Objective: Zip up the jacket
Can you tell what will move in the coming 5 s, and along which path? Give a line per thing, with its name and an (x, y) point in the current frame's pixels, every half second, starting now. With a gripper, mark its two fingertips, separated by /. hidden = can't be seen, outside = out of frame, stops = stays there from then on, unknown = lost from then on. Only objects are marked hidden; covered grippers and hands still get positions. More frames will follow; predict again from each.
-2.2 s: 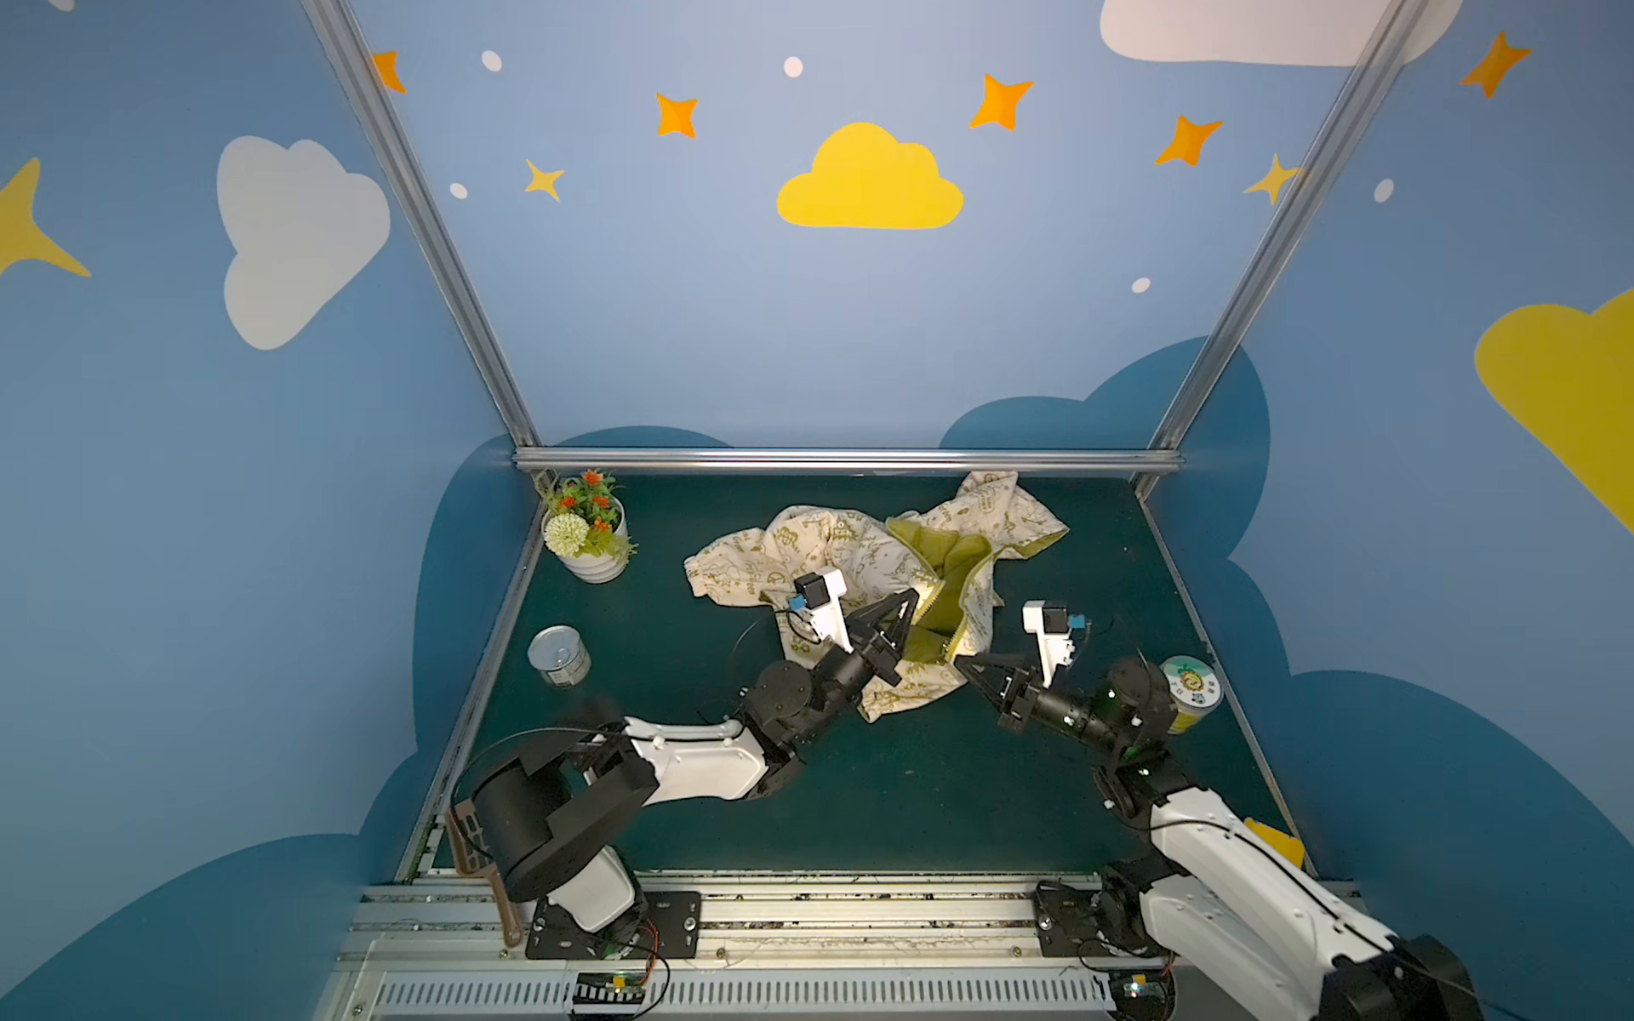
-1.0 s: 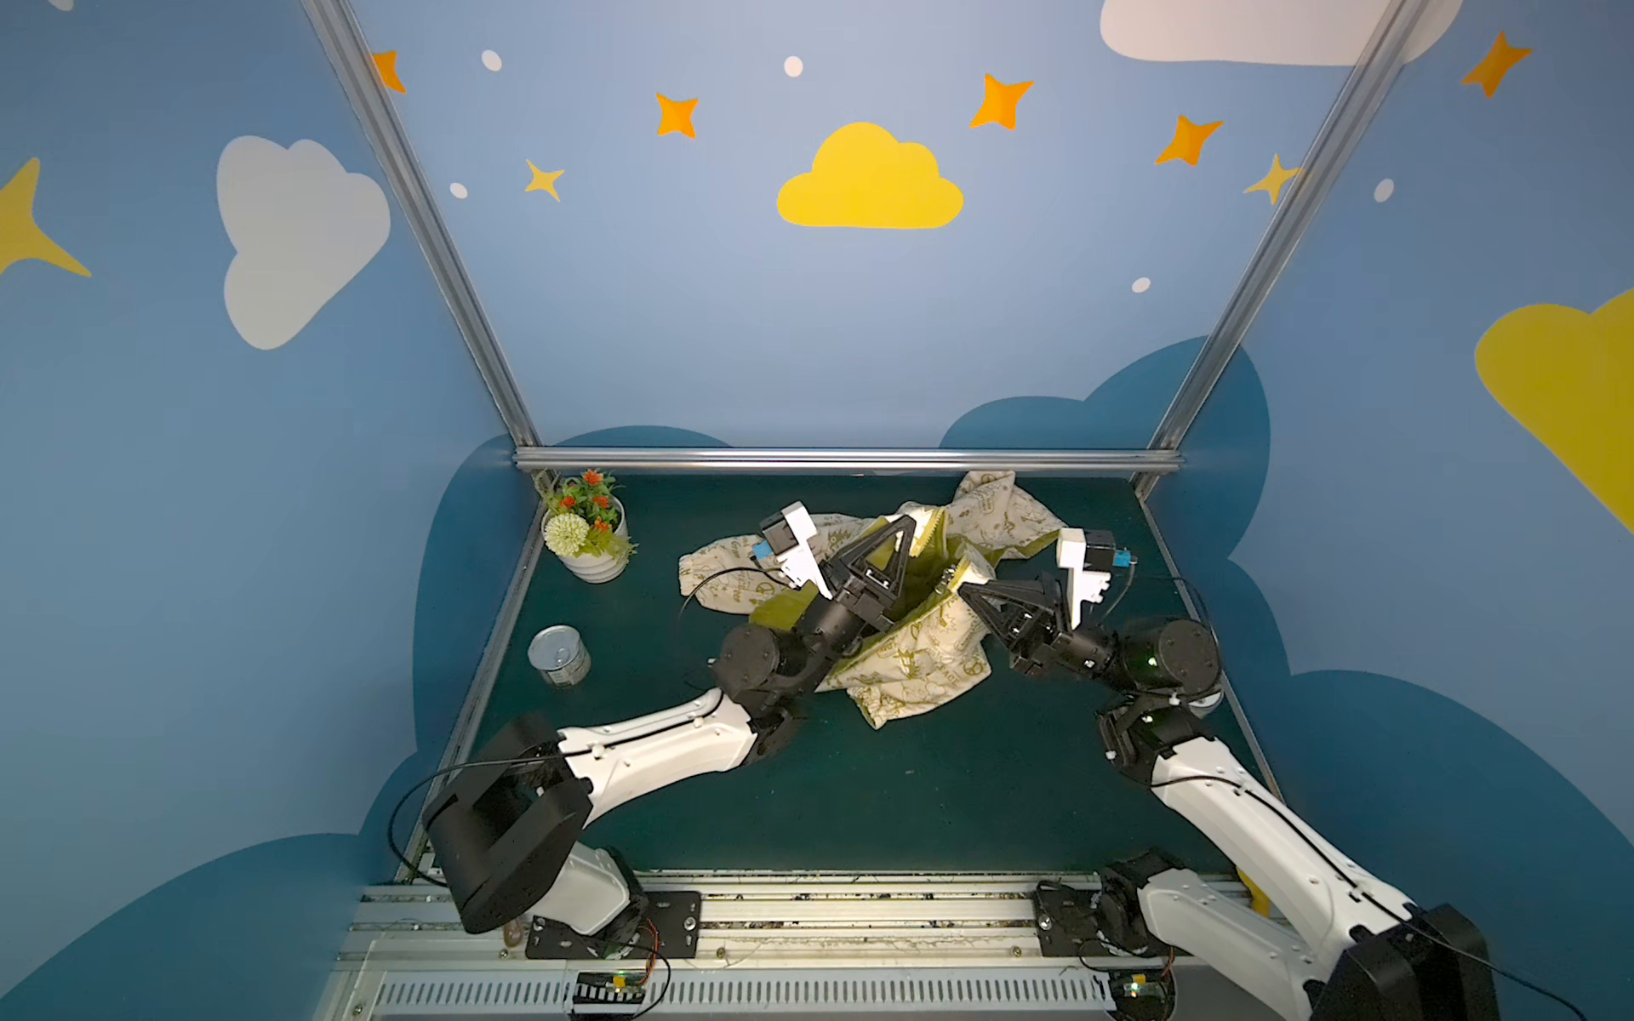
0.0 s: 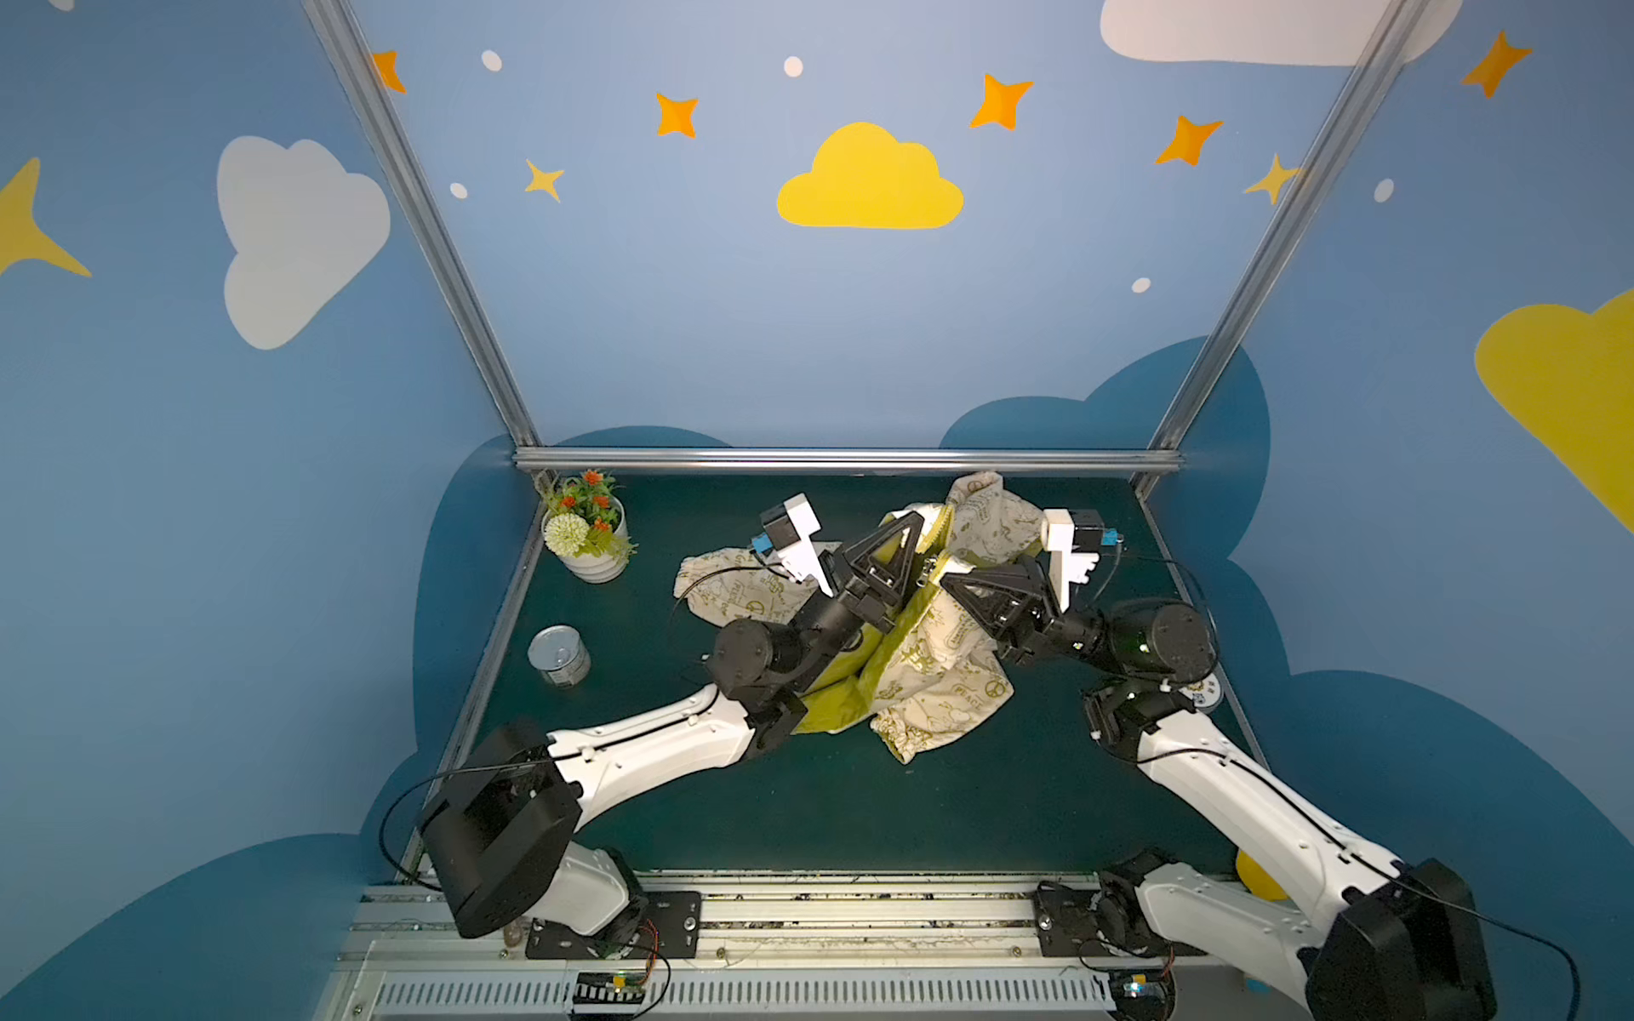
robot's left gripper: (918, 515)/(919, 516) (916, 514)/(917, 515) (916, 514)/(917, 515) (916, 514)/(917, 515) (915, 513)/(916, 514) (916, 502)/(917, 503) (923, 496)/(923, 497) (927, 495)/(928, 496) (923, 498)/(924, 499) (895, 539)/(896, 539) (887, 557)/(887, 557)
robot's right gripper: (943, 578)/(943, 576) (940, 575)/(940, 574) (939, 571)/(939, 570) (938, 568)/(938, 567) (936, 564)/(936, 563) (941, 553)/(941, 552) (942, 545)/(941, 544) (945, 538)/(945, 537) (953, 531)/(953, 530) (919, 557)/(919, 556) (912, 569)/(912, 568)

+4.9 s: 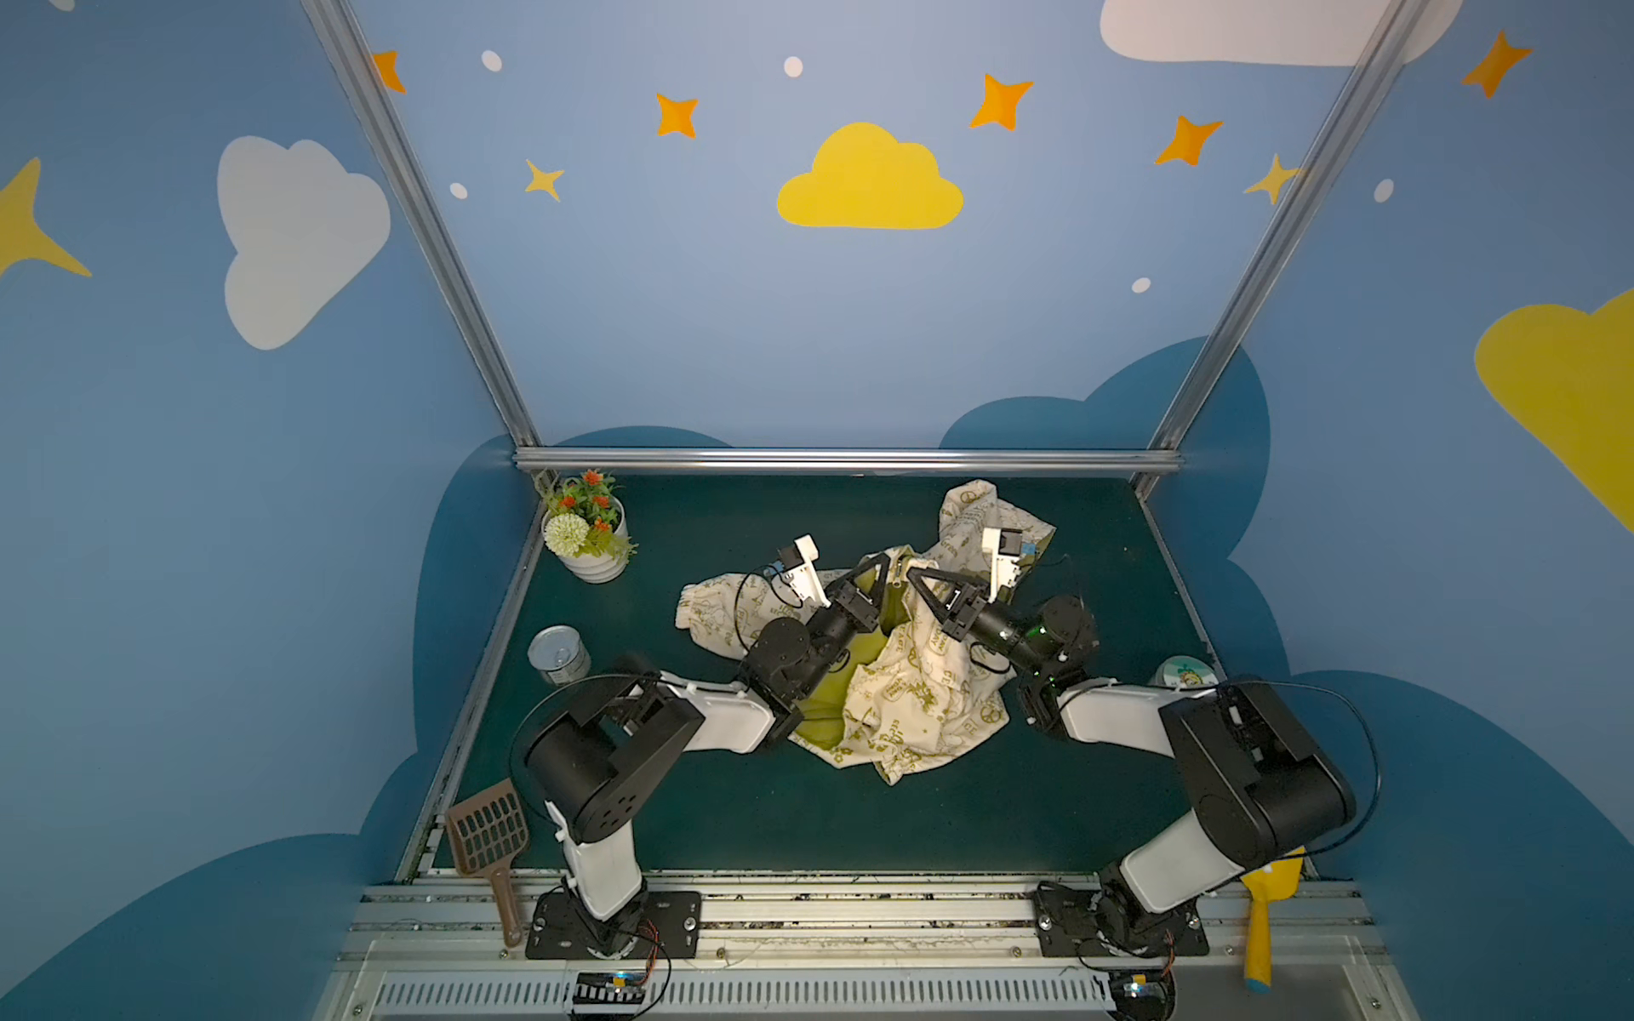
robot's left gripper: (886, 558)/(887, 558) (887, 561)/(888, 561) (887, 565)/(888, 564) (886, 565)/(886, 565) (884, 567)/(884, 567) (881, 571)/(881, 571) (879, 571)/(880, 571) (879, 571)/(880, 571) (875, 572)/(875, 572) (862, 582)/(862, 581) (868, 593)/(869, 593)
robot's right gripper: (911, 570)/(912, 569) (918, 573)/(922, 571) (933, 593)/(947, 584) (914, 639)/(951, 597) (891, 632)/(920, 586) (879, 615)/(904, 576) (884, 604)/(897, 584) (891, 594)/(891, 593) (895, 587)/(896, 585) (886, 585)/(887, 584) (876, 597)/(877, 595)

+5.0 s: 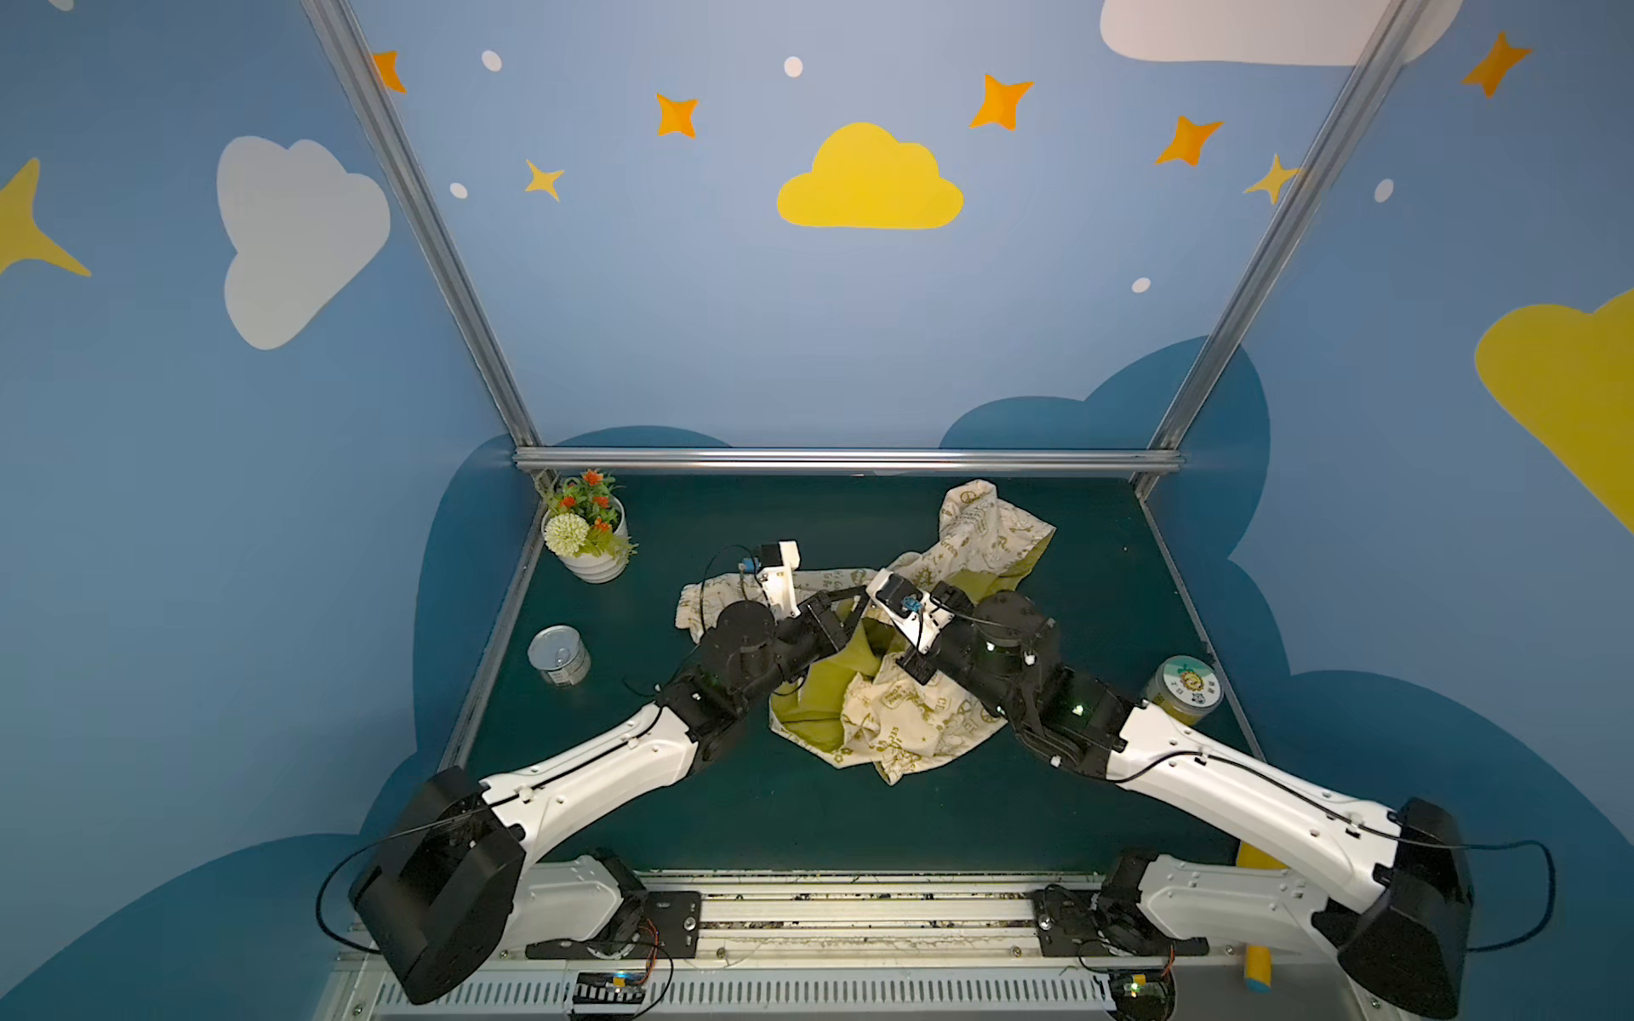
cream printed jacket with green lining: (883, 641) (883, 641) (883, 641) (881, 639) (868, 630) (859, 615) (876, 616) (884, 644) stops
robot's left gripper: (868, 593)/(869, 593) (866, 601)/(872, 597) (862, 606)/(862, 606) (818, 614)/(820, 614) (733, 525)/(734, 525) (663, 471)/(665, 471) (675, 564)/(676, 564) (685, 643)/(686, 643) (667, 701)/(711, 680) (630, 642)/(690, 632) (601, 636)/(664, 623)
robot's right gripper: (876, 597)/(877, 595) (885, 602)/(885, 601) (887, 605)/(888, 604) (921, 579)/(922, 578) (1000, 491)/(1001, 490) (1062, 475)/(1064, 475) (1085, 539)/(1086, 539) (1081, 647)/(1083, 648) (1052, 686)/(1088, 705) (1071, 641)/(1130, 654) (1063, 633)/(1119, 641)

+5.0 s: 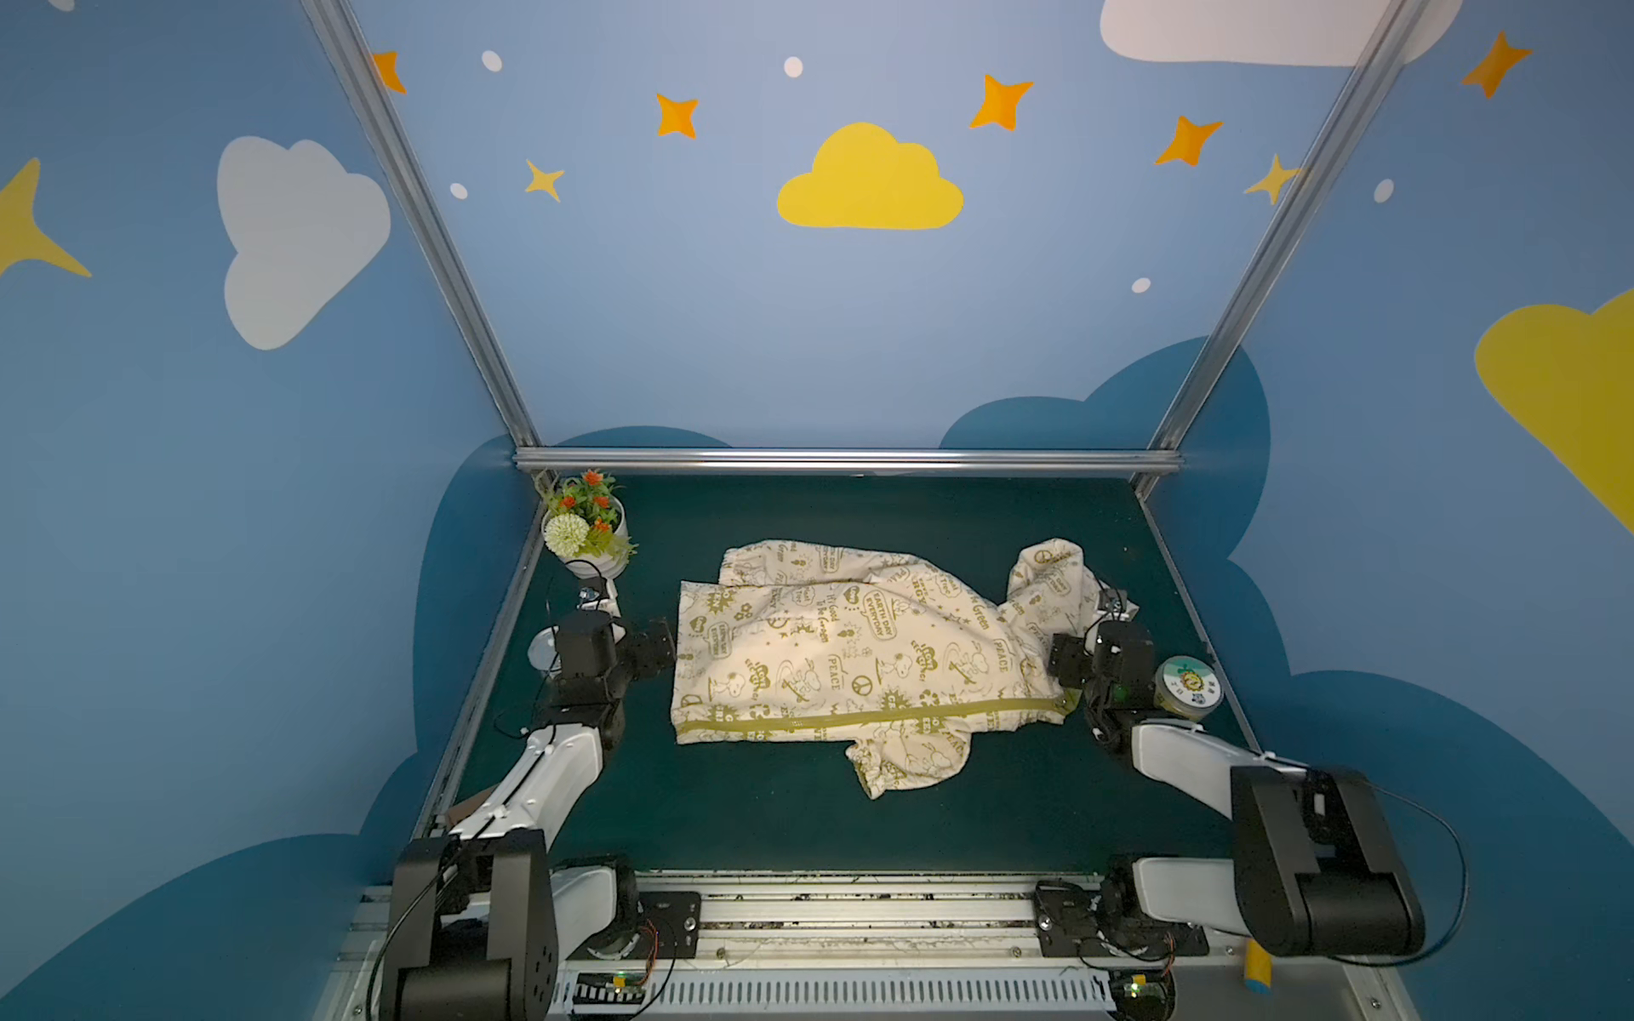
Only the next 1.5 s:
robot's left gripper: (601, 635)/(664, 622) (644, 625)/(702, 631) (636, 619)/(695, 622) (631, 621)/(690, 621)
robot's right gripper: (1064, 636)/(1120, 644) (1028, 635)/(1080, 634) (1031, 617)/(1083, 616) (1031, 619)/(1083, 618)

